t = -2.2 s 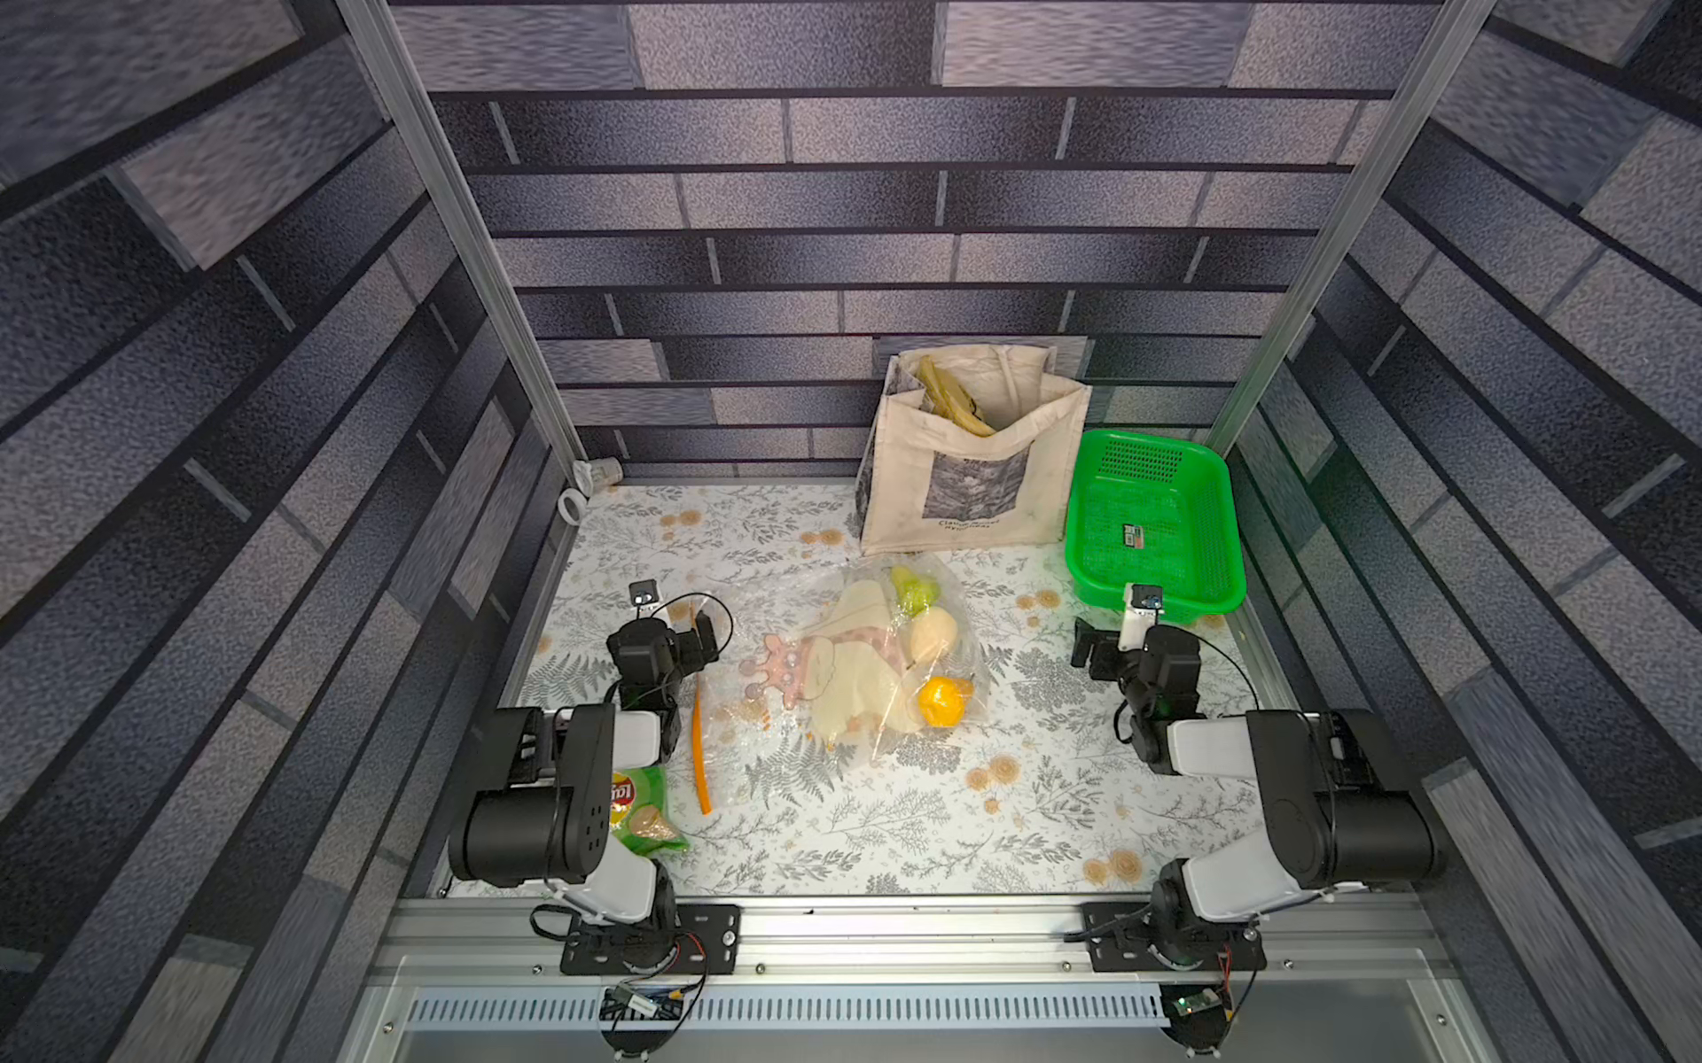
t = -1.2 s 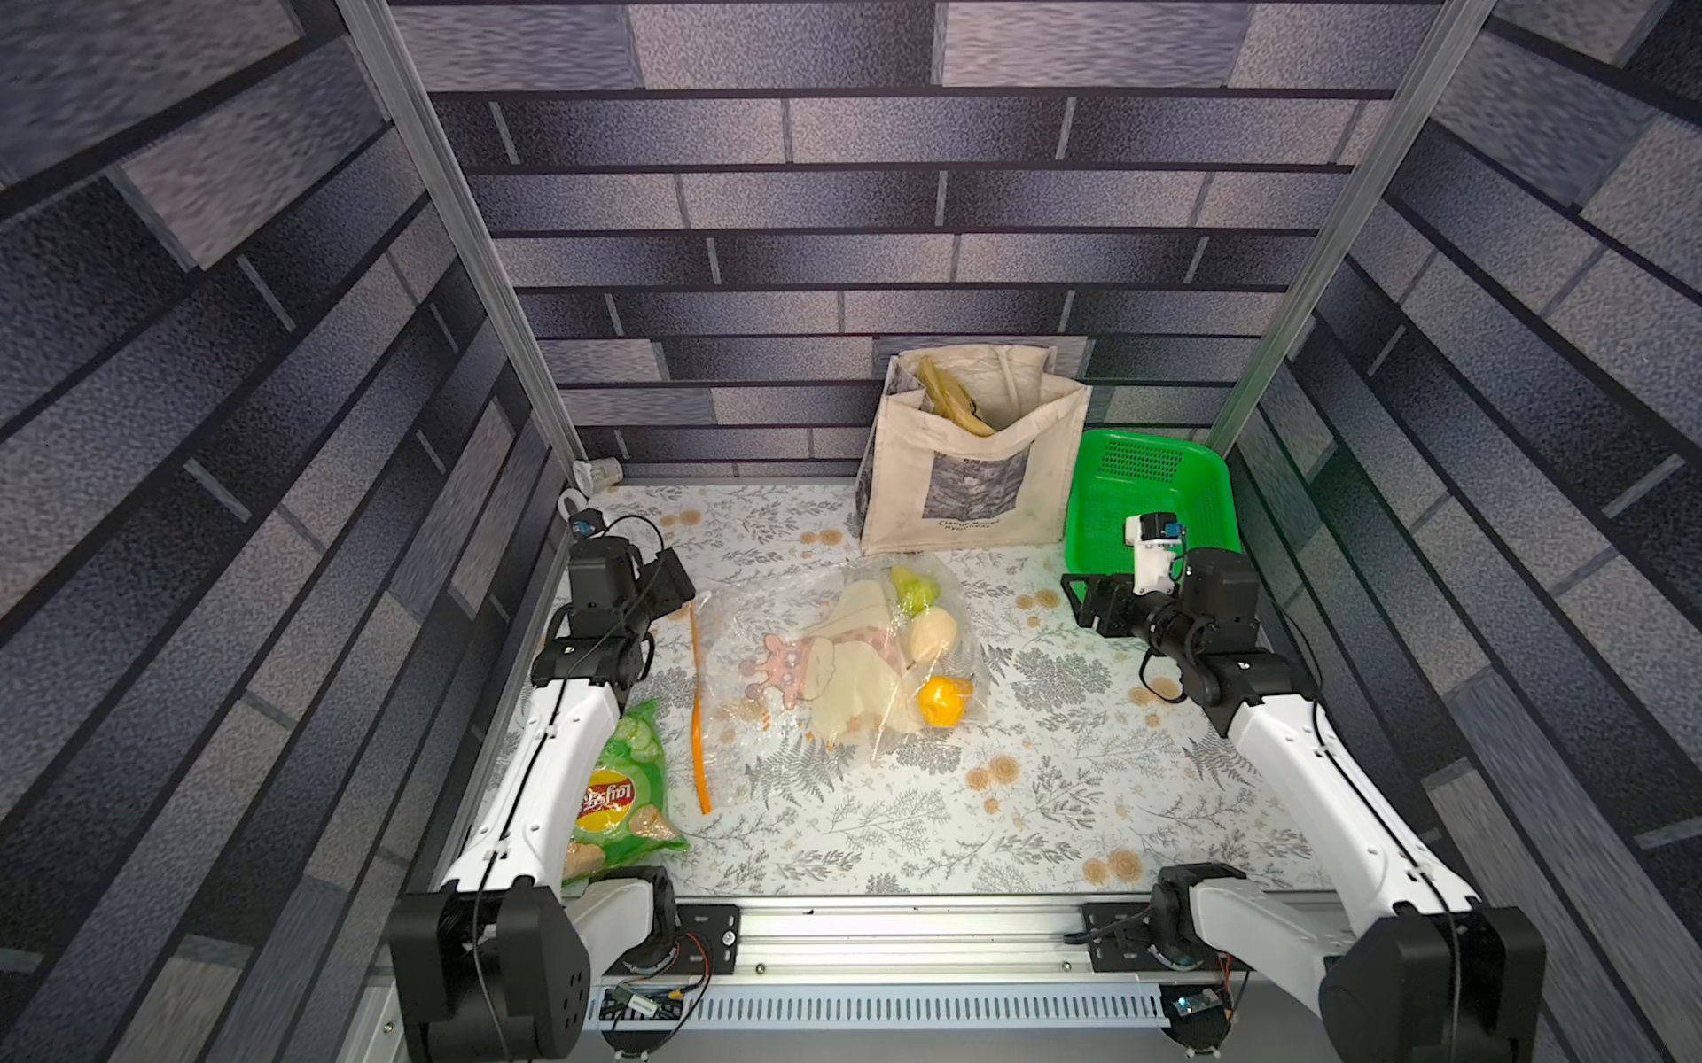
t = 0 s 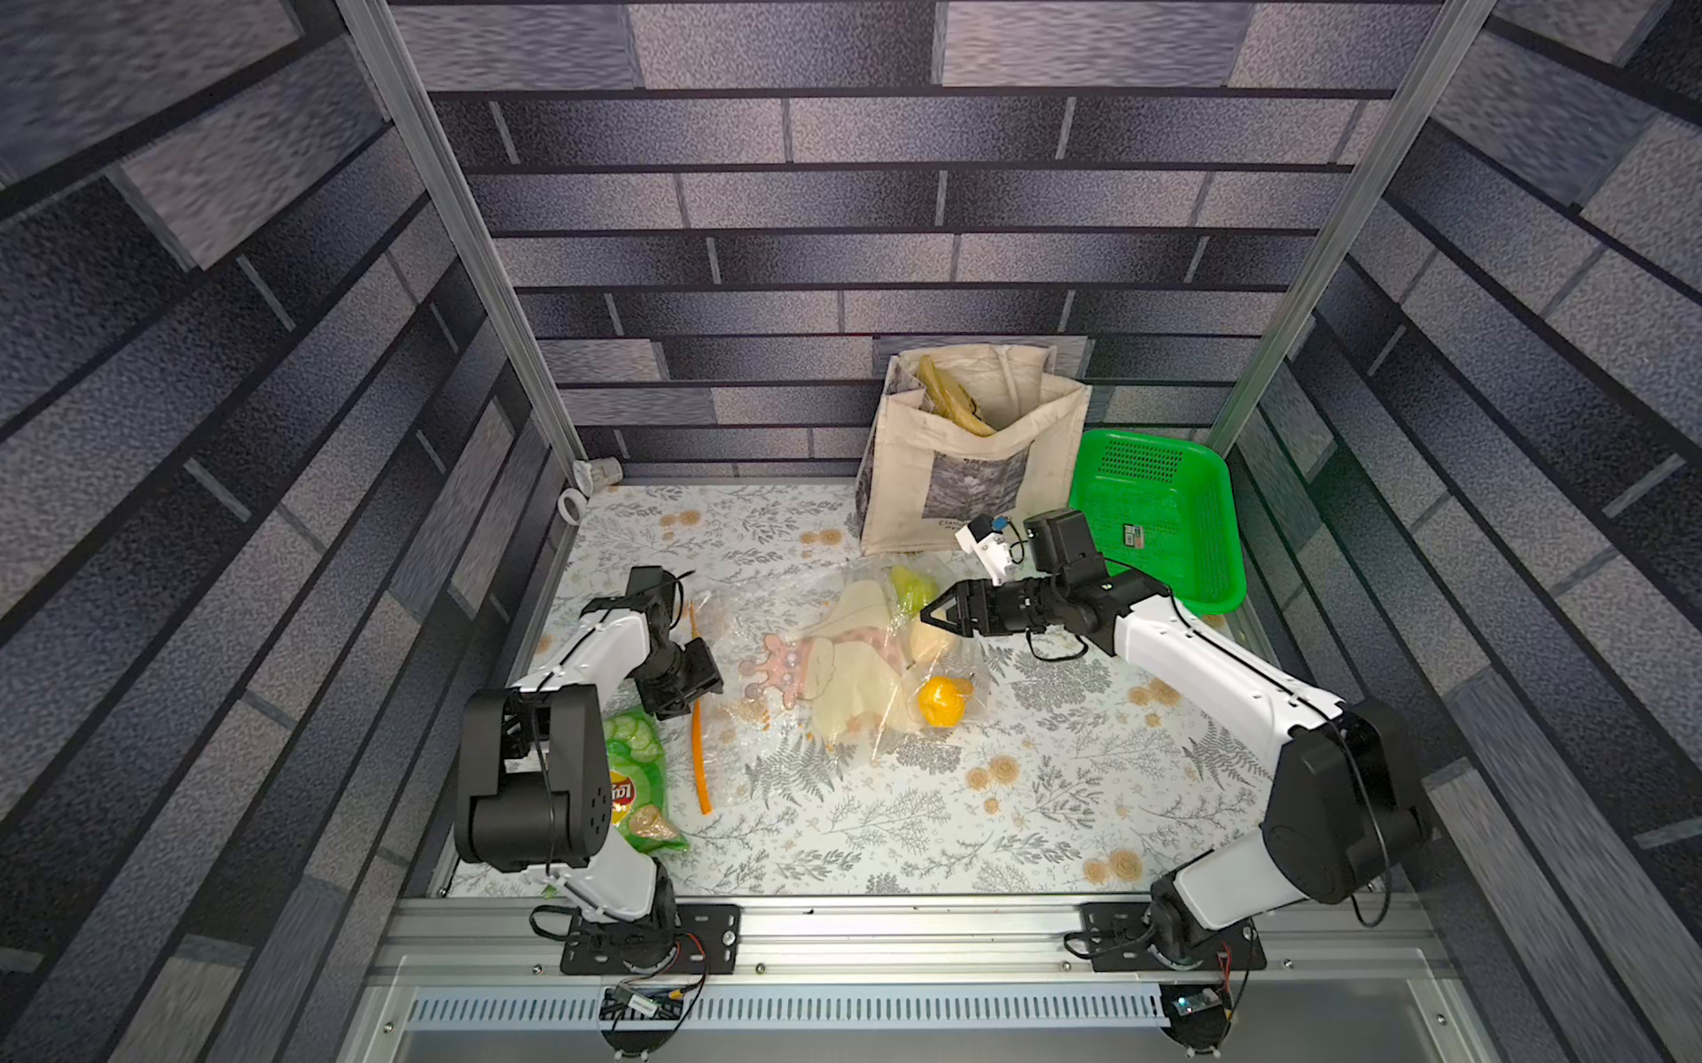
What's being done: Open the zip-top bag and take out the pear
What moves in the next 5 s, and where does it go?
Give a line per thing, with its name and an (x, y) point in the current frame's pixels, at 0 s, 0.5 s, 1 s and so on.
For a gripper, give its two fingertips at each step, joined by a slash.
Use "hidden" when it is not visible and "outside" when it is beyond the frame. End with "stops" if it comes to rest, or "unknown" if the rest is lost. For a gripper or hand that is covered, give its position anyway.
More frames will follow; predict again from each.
clear zip-top bag of fruit: (840, 675) (848, 671) (862, 661) (886, 630) (898, 607) (913, 560) (900, 527) (881, 554) (866, 607) (837, 626) (820, 627)
robot's left gripper: (688, 710)/(719, 692) (693, 718)/(718, 705) (773, 632)/(775, 632) (854, 581)/(855, 580) (882, 562)/(884, 561) (868, 462)/(870, 462) (866, 364)/(867, 363) (855, 475)/(856, 474) (806, 541)/(807, 540) (728, 578)/(729, 577) (719, 592)/(720, 591)
robot's right gripper: (921, 617)/(945, 617) (904, 613)/(927, 613) (899, 614)/(925, 613) (887, 628)/(912, 629) (876, 629)/(902, 630) (884, 600)/(915, 597) (941, 575)/(972, 577) (956, 592)/(988, 591) (919, 614)/(947, 606) (904, 617)/(936, 623) (872, 611)/(894, 624)

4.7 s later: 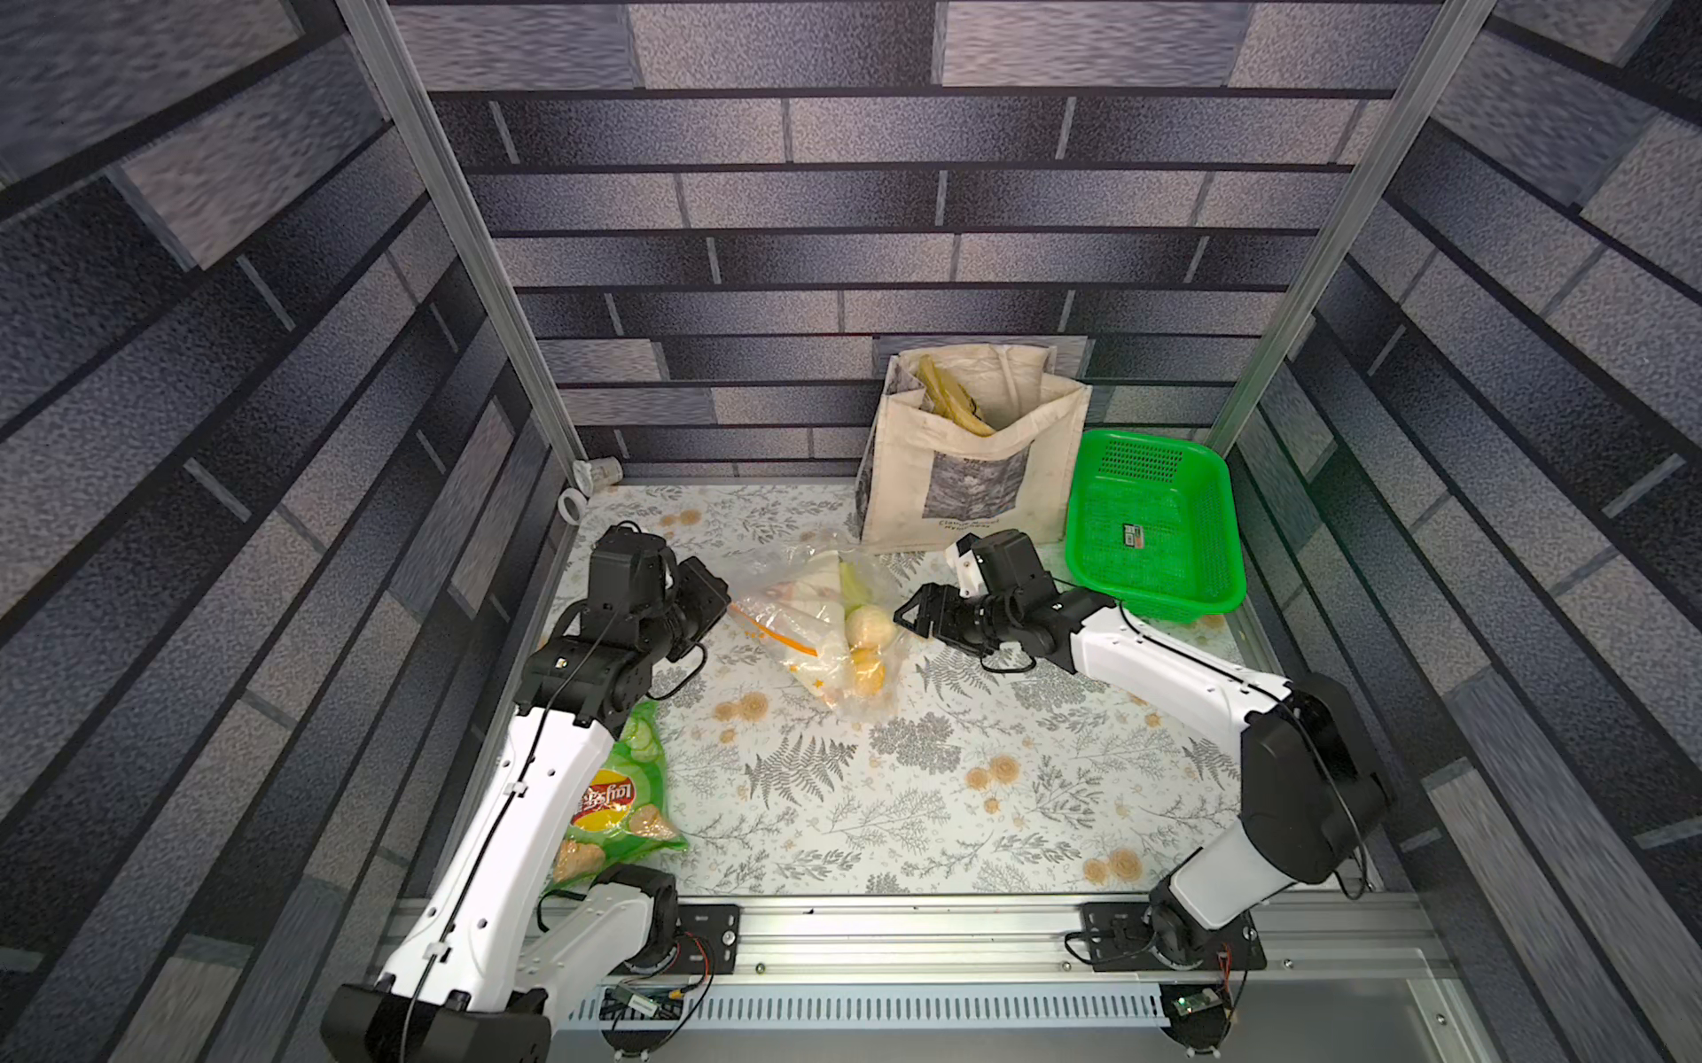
clear zip-top bag of fruit: (824, 627) (819, 628) (819, 630) (819, 630) (814, 628) (862, 631) (880, 634) (887, 635) (880, 633) (873, 630) (880, 608)
robot's left gripper: (723, 587)/(725, 586) (719, 598)/(720, 597) (718, 600)/(720, 599) (720, 606)/(721, 605) (720, 612)/(720, 611) (759, 623)/(760, 622) (805, 634)/(806, 633) (809, 627)/(810, 626) (727, 617)/(761, 588) (656, 634)/(686, 588) (660, 620)/(675, 591)
robot's right gripper: (896, 616)/(931, 631) (873, 613)/(877, 617) (856, 548)/(869, 556) (863, 635)/(894, 653) (860, 632)/(861, 633) (891, 551)/(915, 555) (871, 641)/(905, 621) (821, 681)/(852, 661) (833, 667)/(834, 667) (838, 669)/(839, 669) (870, 645)/(871, 645)

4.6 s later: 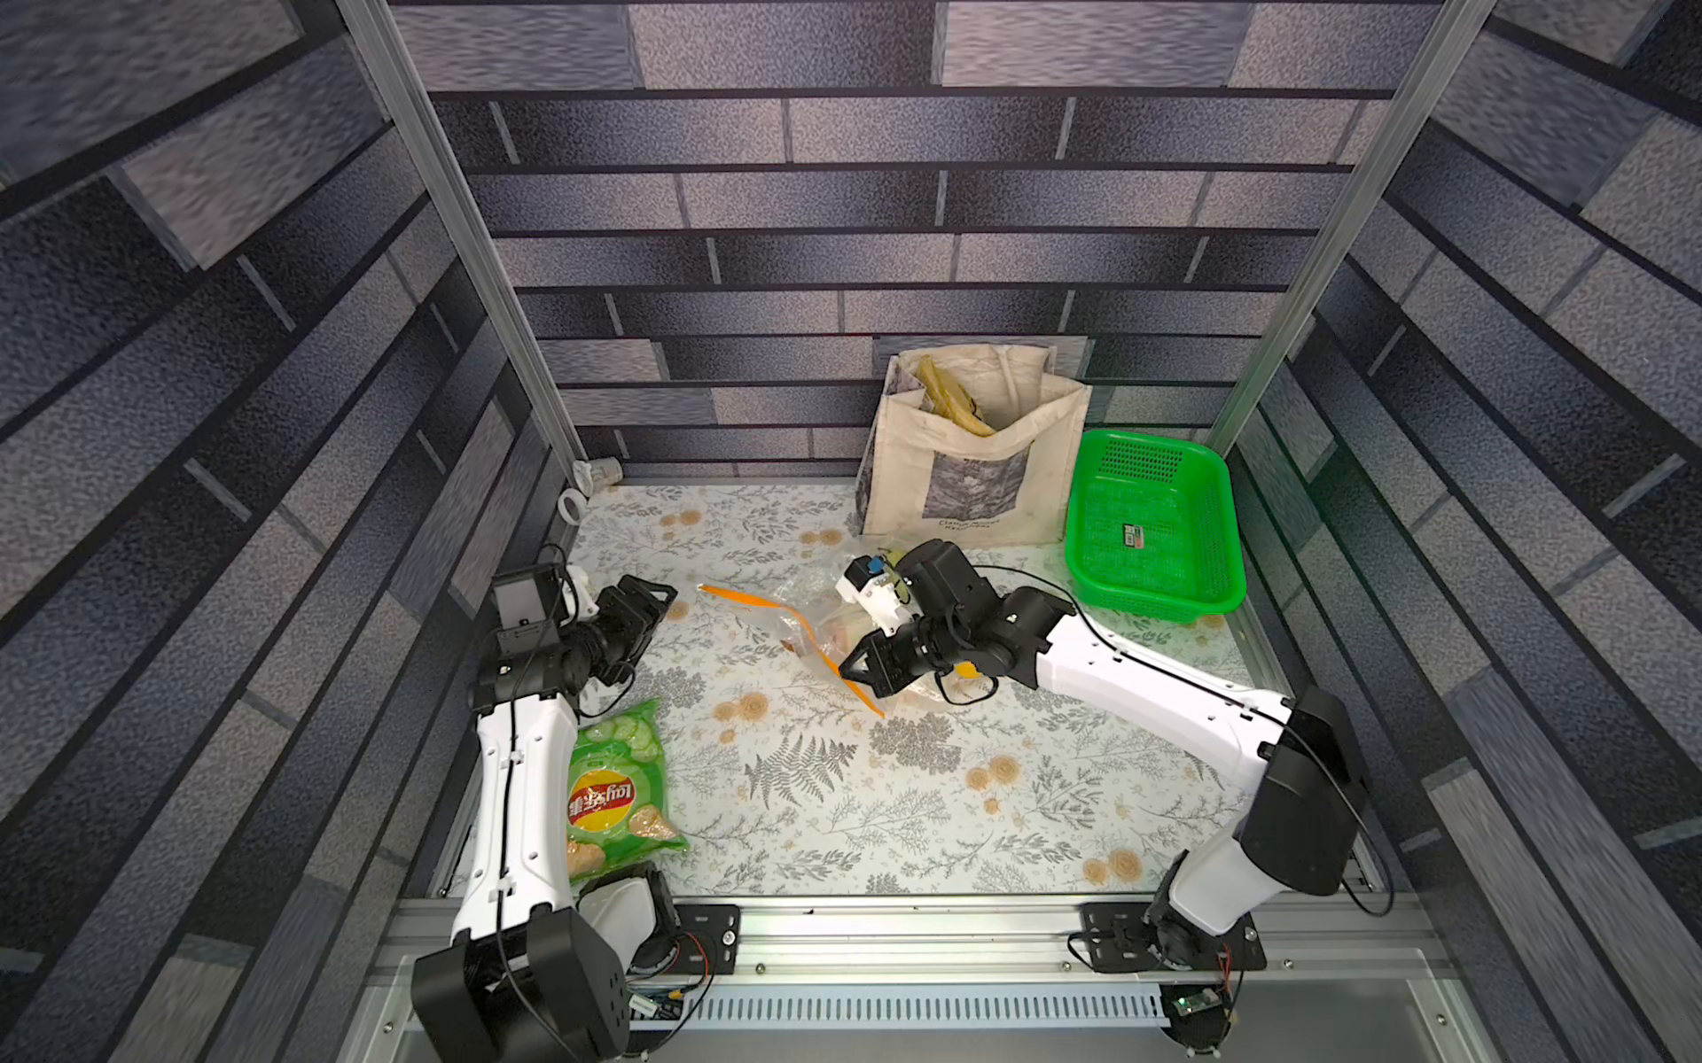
clear zip-top bag of fruit: (872, 630) (881, 603) (887, 590) (888, 591) (889, 591) (891, 590) (894, 609) (893, 627) (884, 644) (880, 656) (897, 628)
robot's left gripper: (648, 635)/(672, 592) (670, 605)/(685, 579) (716, 509)/(738, 513) (720, 541)/(734, 564) (735, 528)/(740, 561) (750, 533)/(753, 565) (760, 546)/(760, 547) (750, 531)/(750, 532) (750, 529)/(750, 530) (788, 551)/(788, 552) (807, 506)/(808, 507)
robot's right gripper: (843, 669)/(844, 669) (883, 636)/(884, 635) (909, 628)/(910, 628) (925, 620)/(925, 620) (928, 619)/(928, 619) (929, 618)/(929, 618) (928, 618)/(934, 616) (924, 542)/(945, 531) (874, 535)/(898, 517) (824, 567)/(847, 542) (824, 549)/(859, 529)

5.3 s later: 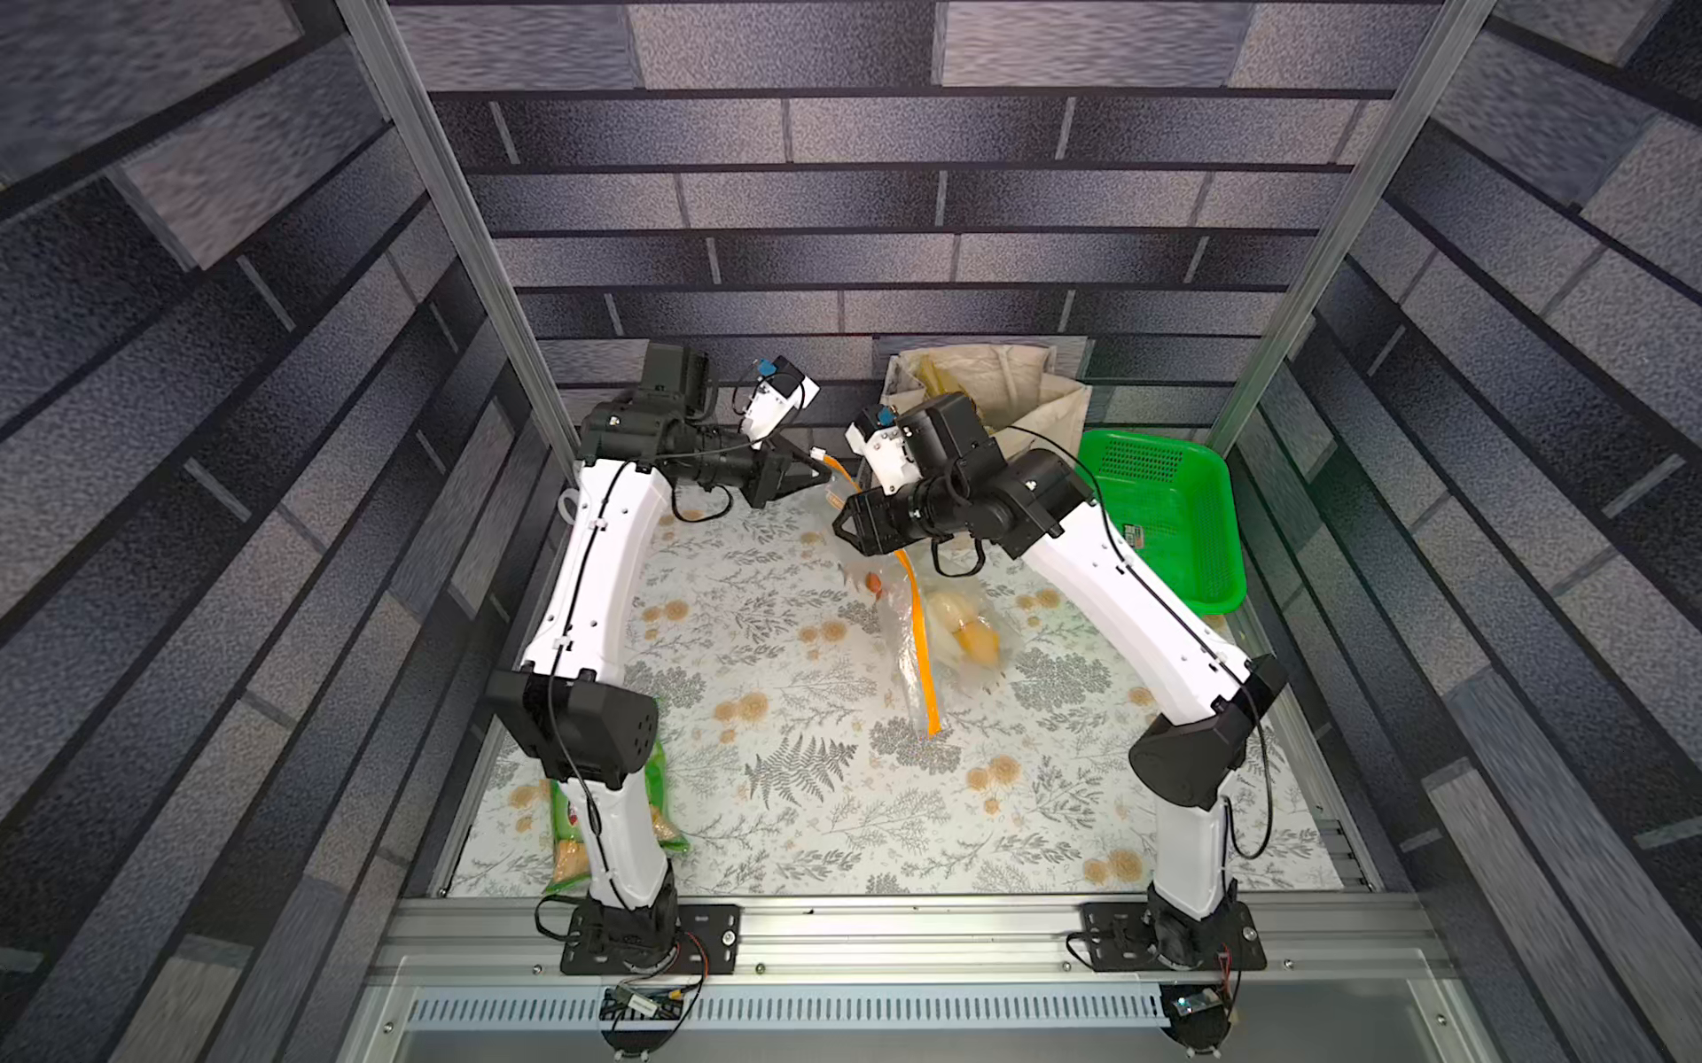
clear zip-top bag of fruit: (923, 606) (928, 569) (944, 557) (945, 565) (948, 570) (949, 572) (949, 573) (947, 571) (947, 569) (902, 558) (873, 540)
robot's left gripper: (825, 474)/(825, 475) (839, 474)/(839, 475) (855, 456)/(856, 456) (877, 467)/(877, 467) (886, 475)/(886, 475) (887, 478)/(887, 478) (885, 480)/(885, 480) (878, 474)/(879, 474) (878, 472)/(878, 472) (796, 456)/(796, 456) (738, 439)/(738, 439)
robot's right gripper: (835, 528)/(868, 517) (896, 487)/(917, 480) (899, 467)/(911, 462) (877, 453)/(889, 444) (871, 454)/(878, 449) (867, 451)/(873, 447) (868, 452)/(870, 450) (872, 449)/(874, 447) (895, 463)/(897, 460) (944, 496)/(947, 494) (989, 499)/(992, 497)

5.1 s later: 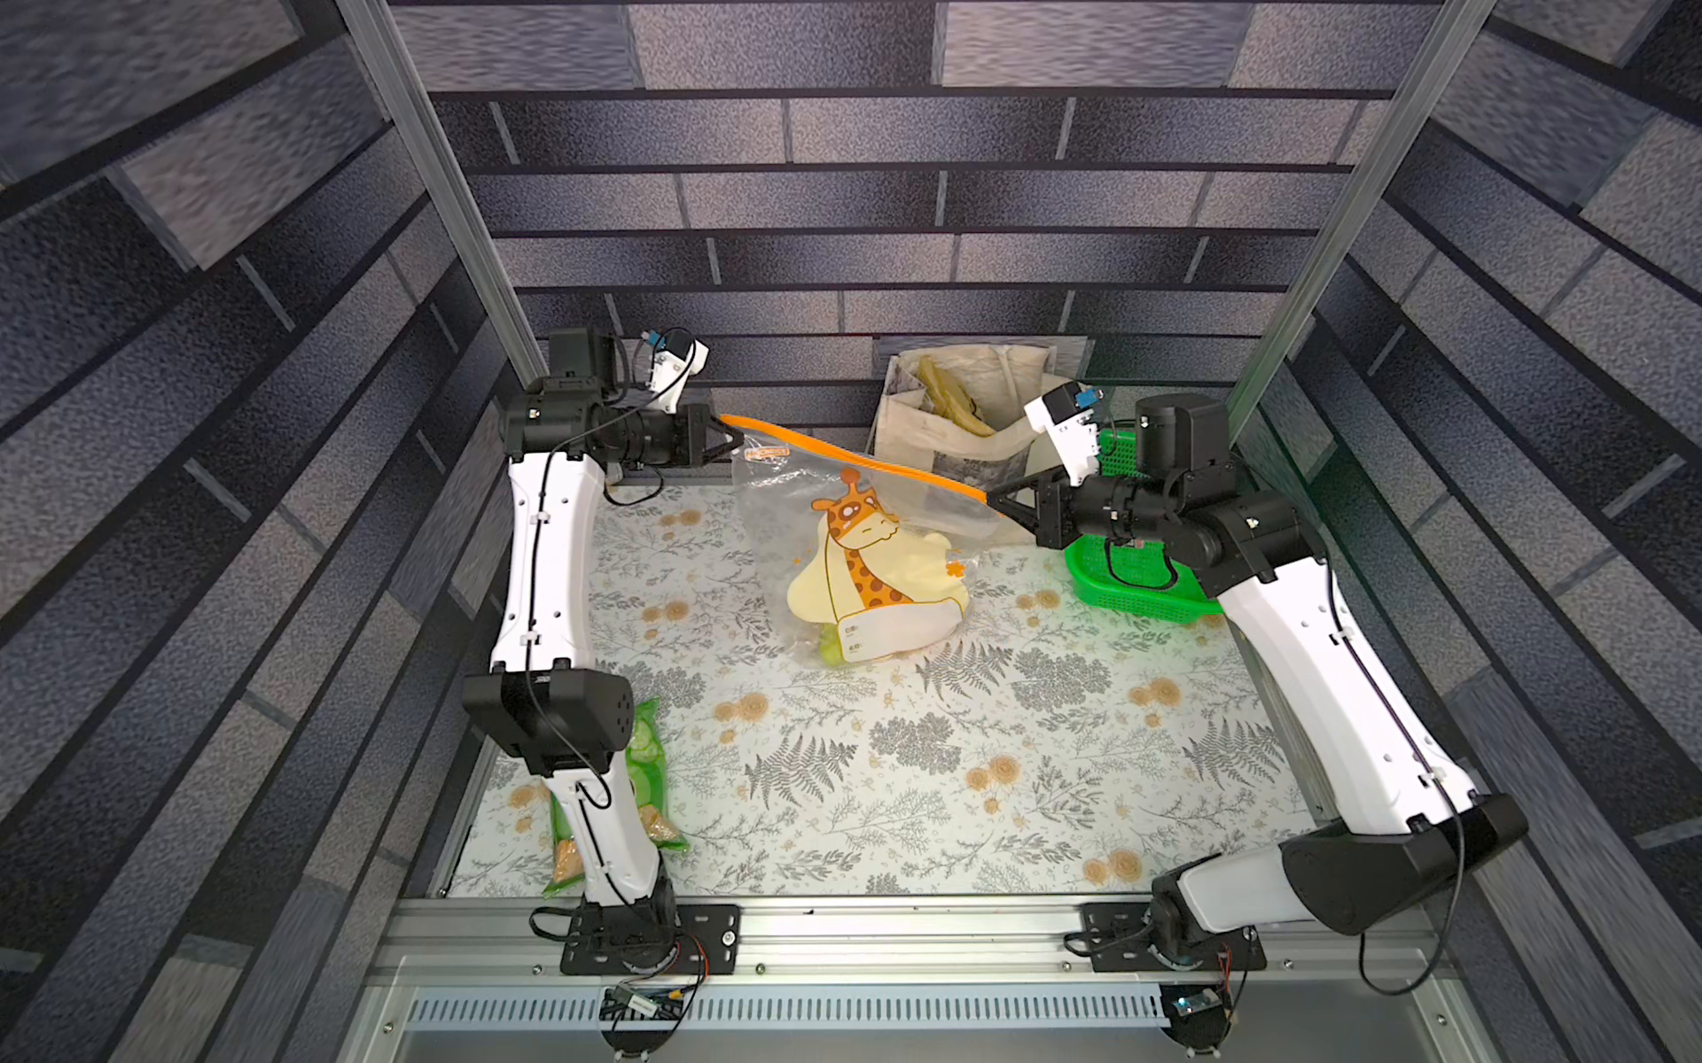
clear zip-top bag of fruit: (867, 537) (874, 529) (868, 504) (828, 488) (874, 535) (874, 595) (858, 609) stops
robot's left gripper: (737, 438)/(737, 438) (780, 436)/(781, 436) (754, 390)/(755, 390) (743, 405)/(744, 405) (855, 581)/(855, 582) (928, 668)/(928, 668) (934, 693)/(935, 693) (925, 712)/(926, 712) (925, 690)/(926, 691) stops
robot's right gripper: (993, 496)/(996, 495) (970, 505)/(996, 495) (989, 519)/(1022, 518) (980, 525)/(1009, 527) (973, 545)/(997, 551) (1012, 615)/(1027, 625) (1020, 677)/(1035, 693) (1009, 664)/(1019, 682) (1000, 646)/(1009, 670) stops

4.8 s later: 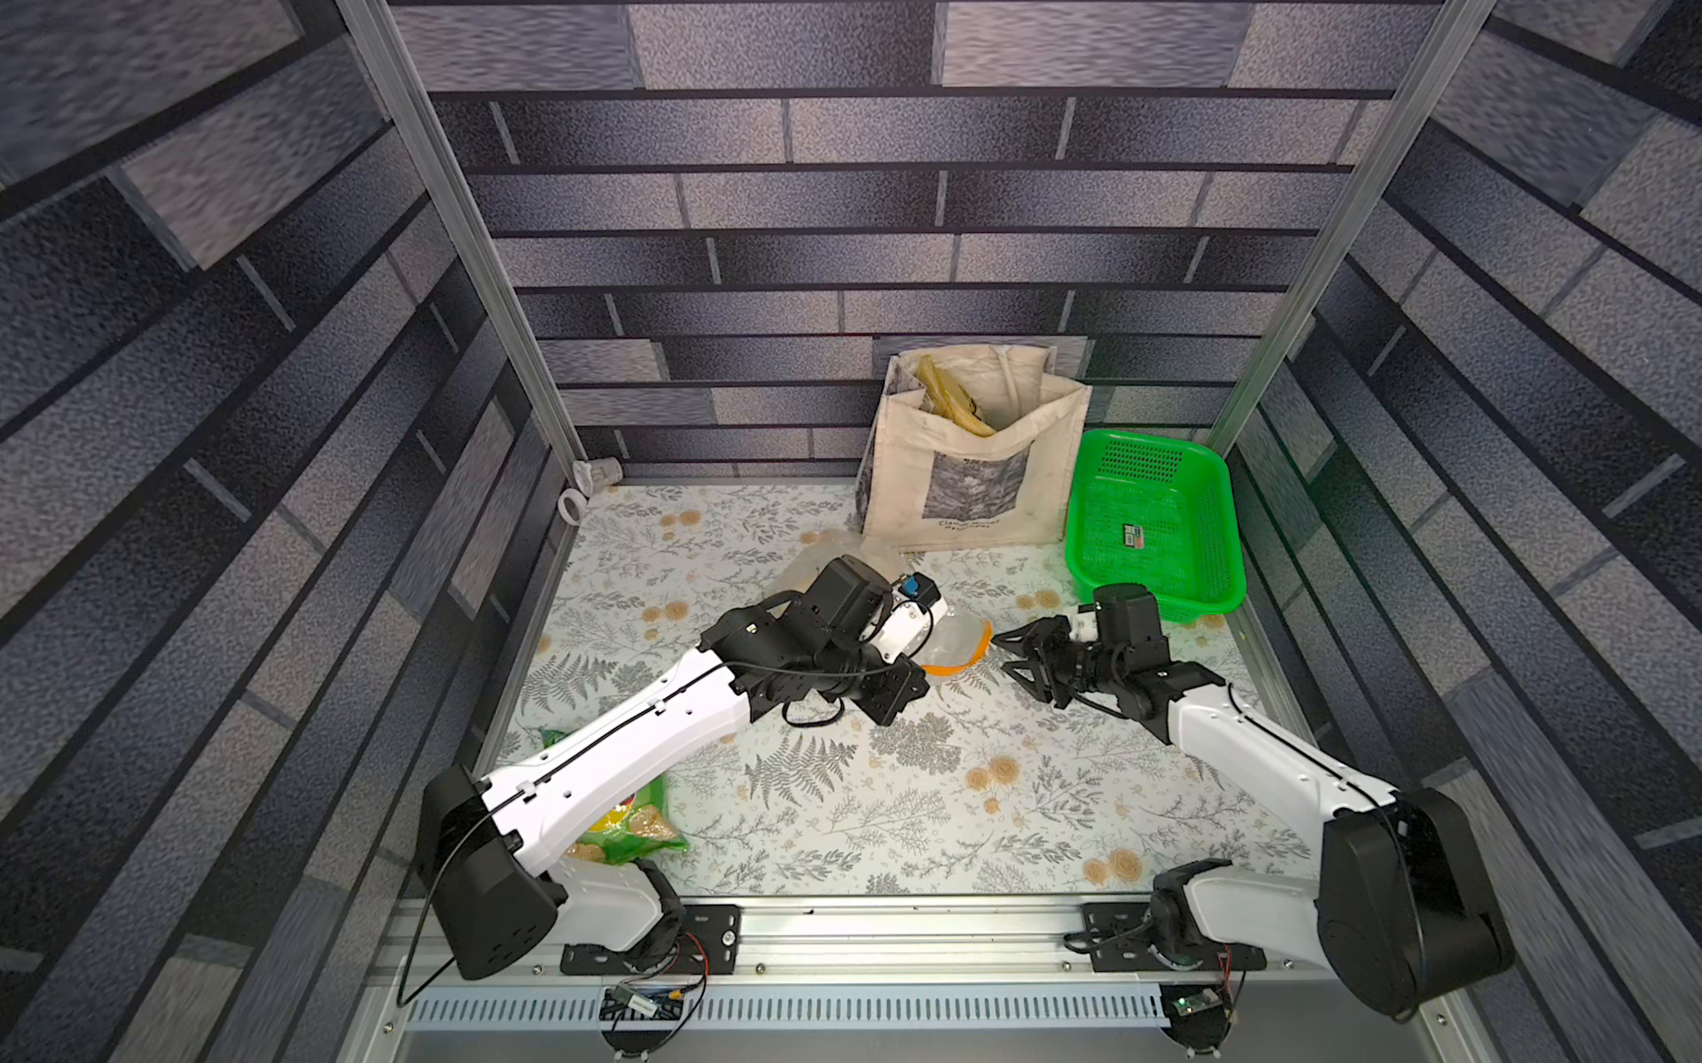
clear zip-top bag of fruit: (864, 609) (864, 609) (864, 609) (864, 609) (864, 609) (866, 610) (876, 615) (900, 638) (925, 663) stops
robot's left gripper: (925, 691)/(925, 691) (925, 690)/(925, 691) (925, 690)/(926, 691) (925, 690)/(926, 690) (925, 689)/(926, 690) (930, 687)/(931, 687) (953, 686)/(954, 687) (935, 660)/(963, 681) (829, 605)/(866, 613) (784, 620)/(819, 617) (798, 629)/(824, 626)
robot's right gripper: (995, 638)/(1004, 664) (994, 636)/(1002, 660) (997, 640)/(1004, 662) (991, 640)/(998, 663) (983, 627)/(990, 653) (978, 605)/(983, 633) (979, 596)/(981, 610) (1021, 604)/(1022, 605) (1077, 677)/(1078, 678) stops

